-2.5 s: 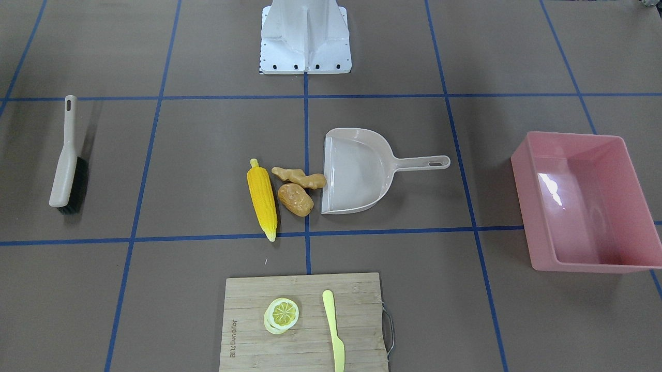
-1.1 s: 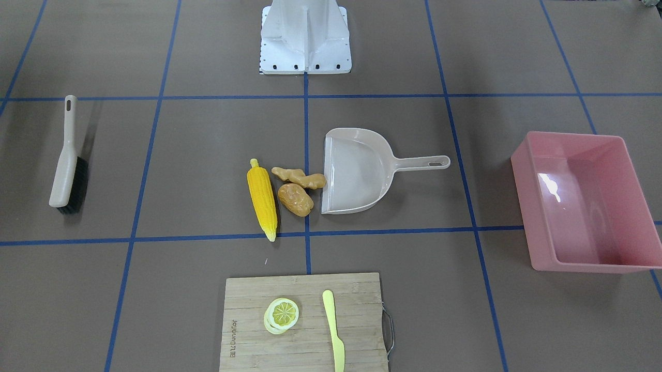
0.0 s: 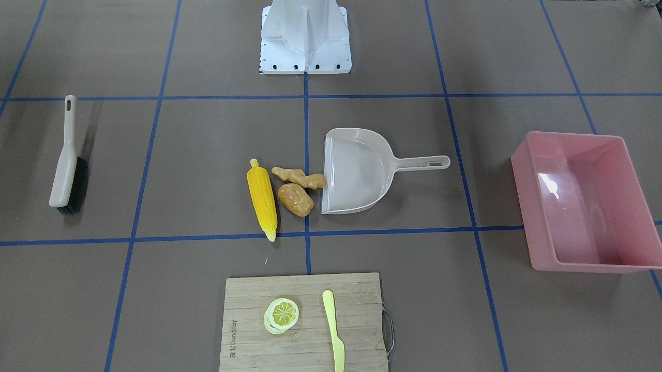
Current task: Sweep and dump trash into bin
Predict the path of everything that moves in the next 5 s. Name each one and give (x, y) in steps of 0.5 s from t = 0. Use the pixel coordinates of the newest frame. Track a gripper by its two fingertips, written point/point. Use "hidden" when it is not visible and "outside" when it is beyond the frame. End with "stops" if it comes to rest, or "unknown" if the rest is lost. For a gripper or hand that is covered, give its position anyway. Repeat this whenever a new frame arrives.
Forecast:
robot's left gripper: outside outside outside outside outside outside outside outside (653, 162)/(613, 154) (590, 170)/(549, 151) (505, 157)/(472, 130)
robot's right gripper: outside outside outside outside (49, 150)/(8, 155) (79, 134)/(43, 138) (88, 122)/(52, 125) (92, 123)/(56, 126) (88, 125)/(64, 127) (82, 126)/(71, 127) (78, 127)/(68, 128)

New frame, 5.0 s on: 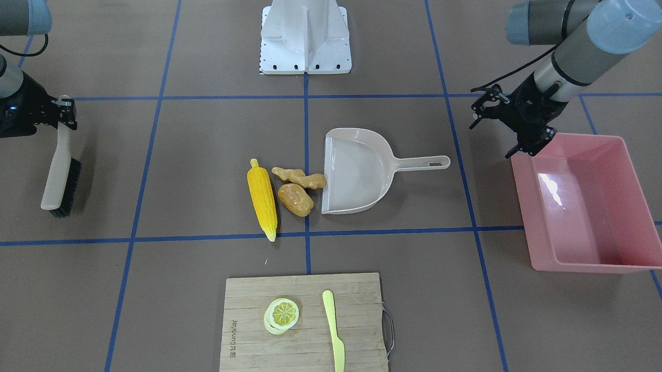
white brush with black bristles: (61, 167) (60, 185) (96, 194) (136, 202) (166, 197) (191, 194) (217, 203) (241, 203) (263, 192) (285, 181) (301, 173)
yellow corn cob: (262, 199) (262, 199) (262, 199) (262, 199) (262, 199) (262, 199) (262, 199) (269, 198) (285, 195) (300, 191) (317, 184)
tan ginger root: (299, 178) (299, 178) (299, 178) (299, 178) (299, 178) (299, 178) (299, 178) (302, 175) (309, 170) (317, 164) (330, 157)
brown potato: (296, 199) (296, 199) (296, 199) (296, 199) (296, 199) (296, 199) (296, 199) (301, 199) (312, 199) (323, 199) (339, 198)
robot's left gripper: (503, 156)/(471, 129) (494, 162)/(470, 129) (484, 176)/(467, 143) (453, 174)/(441, 140) (436, 170)/(425, 137) (431, 174)/(420, 142) (429, 180)/(418, 148) (421, 177)/(412, 146) (421, 176)/(412, 146) (424, 178)/(414, 147) (426, 178)/(417, 148)
robot's right gripper: (78, 127)/(67, 128) (80, 142)/(68, 143) (113, 158)/(100, 160) (147, 155)/(134, 157) (163, 150)/(149, 151) (196, 150)/(184, 150) (220, 170)/(208, 171) (240, 159)/(229, 160) (259, 148)/(249, 149) (285, 143)/(274, 145) (302, 137)/(292, 139)

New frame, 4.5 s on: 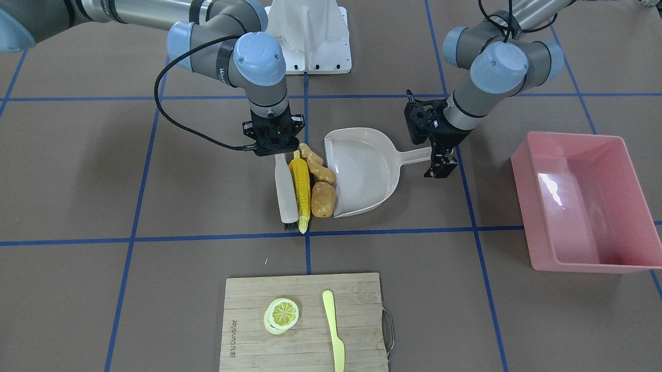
white brush with black bristles: (284, 181) (301, 173) (315, 171) (321, 171) (309, 178) (301, 188) (305, 199) (317, 196) (328, 194) (317, 192) (250, 191)
yellow corn cob: (300, 191) (317, 185) (328, 184) (337, 185) (340, 186) (343, 188) (345, 190) (351, 188) (357, 187) (360, 187) (355, 190)
tan ginger root: (317, 164) (330, 157) (343, 155) (355, 154) (361, 156) (365, 158) (365, 159) (364, 157) (364, 156) (362, 155) (357, 157)
brown potato: (323, 199) (339, 198) (350, 195) (358, 193) (361, 194) (363, 195) (366, 195) (371, 190) (376, 185) stops
robot's left gripper: (424, 178)/(414, 147) (426, 178)/(417, 148) (426, 174)/(416, 150) (425, 170)/(418, 155) (423, 166)/(420, 159) (422, 164)/(421, 161) (421, 164)/(420, 161) (421, 164)/(420, 161) stops
robot's right gripper: (284, 143)/(274, 145) (302, 137)/(292, 139) (318, 132)/(308, 134) (334, 131)/(324, 134) (339, 134)/(329, 137) (299, 149)/(288, 151) (309, 165)/(299, 167) (335, 164)/(325, 166) (356, 157)/(345, 160) (322, 153)/(312, 155) (259, 137)/(248, 139)

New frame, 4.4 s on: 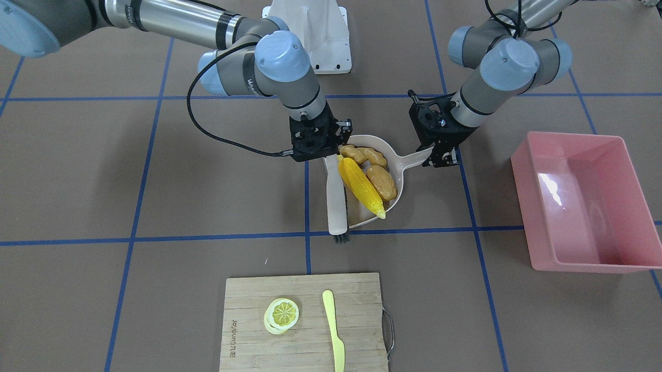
white brush with black bristles: (336, 192) (269, 191) (202, 191) (147, 190) (123, 190) (103, 187) (85, 176) (74, 171) (70, 172) stops
yellow corn cob: (361, 186) (356, 189) (351, 192) (348, 194) (349, 194) (351, 194) stops
tan ginger root: (363, 155) (358, 157) (354, 158) (351, 159) (351, 159) (353, 159) (356, 161) (355, 159) (353, 160) stops
robot's right gripper: (340, 154)/(330, 156) (276, 139)/(265, 142) (211, 140)/(199, 143) (165, 144)/(152, 146) (144, 141)/(131, 142) (123, 139)/(110, 139) (106, 128)/(93, 128) (94, 125)/(81, 125) (91, 123)/(78, 124) (83, 126)/(70, 128) (82, 131)/(69, 133)

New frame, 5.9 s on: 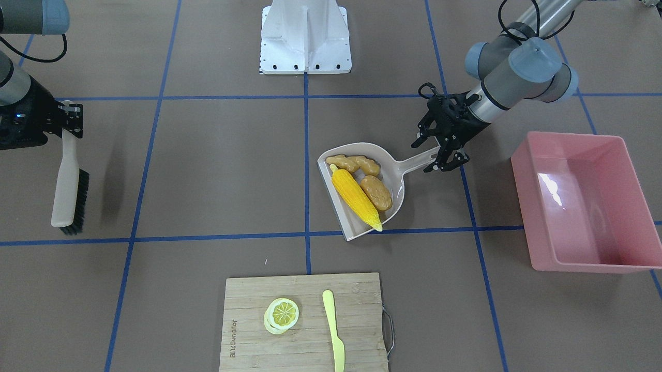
white brush with black bristles: (69, 180) (71, 185) (72, 191) (76, 192) (82, 189) (88, 186) (91, 185) stops
white dustpan: (373, 186) (373, 186) (373, 186) (392, 190) (427, 198) (462, 205) (527, 193) (599, 176) (625, 166) (646, 160) (646, 158)
yellow corn cob: (356, 197) (355, 198) (355, 198) (376, 203) (415, 211) (454, 219) (522, 208) (596, 193) (589, 199) (559, 217) (549, 219)
tan ginger root: (354, 164) (353, 164) (352, 164) (369, 167) (401, 173) (433, 179) (495, 167) (563, 152) (580, 152) (580, 162) (560, 168)
brown potato: (375, 192) (375, 193) (375, 193) (395, 196) (433, 201) (470, 206) (536, 192) (609, 175) (604, 174) (574, 184) (579, 196)
robot's left gripper: (420, 172)/(410, 153) (430, 177)/(416, 152) (422, 166)/(419, 162) (419, 162)/(419, 162) (424, 163)/(424, 163) (503, 167)/(503, 167) (589, 143)/(588, 143) (655, 122)/(654, 122) outside outside outside
robot's right gripper: (83, 135)/(71, 137) (85, 144)/(73, 146) (85, 151)/(73, 153) (88, 152)/(76, 153) (95, 150)/(83, 151) (101, 147)/(90, 148) (107, 145)/(85, 147) (109, 144)/(70, 148) (57, 162)/(9, 163) outside outside

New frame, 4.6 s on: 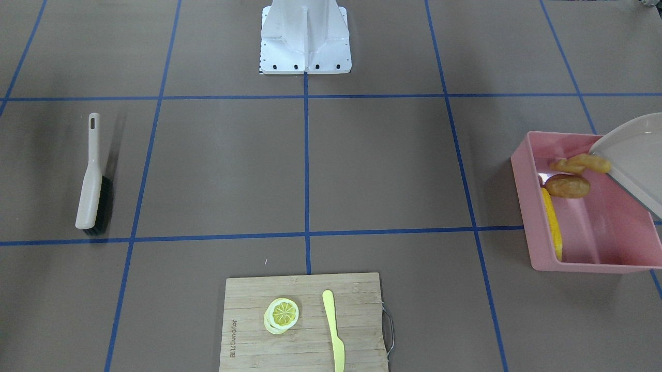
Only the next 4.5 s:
white dustpan: (652, 158) (644, 157) (593, 160) (517, 164) (442, 168) (382, 159) (363, 157) (359, 163) stops
tan ginger root: (580, 164) (553, 170) (543, 172) stops
brown potato: (567, 186) (584, 199) (590, 204) stops
robot's left gripper: outside outside outside (623, 130)/(623, 130) (506, 157)/(506, 157) (431, 153)/(431, 153) (415, 151)/(415, 151) (412, 159)/(412, 157) (422, 170)/(416, 140) (530, 184)/(507, 150)

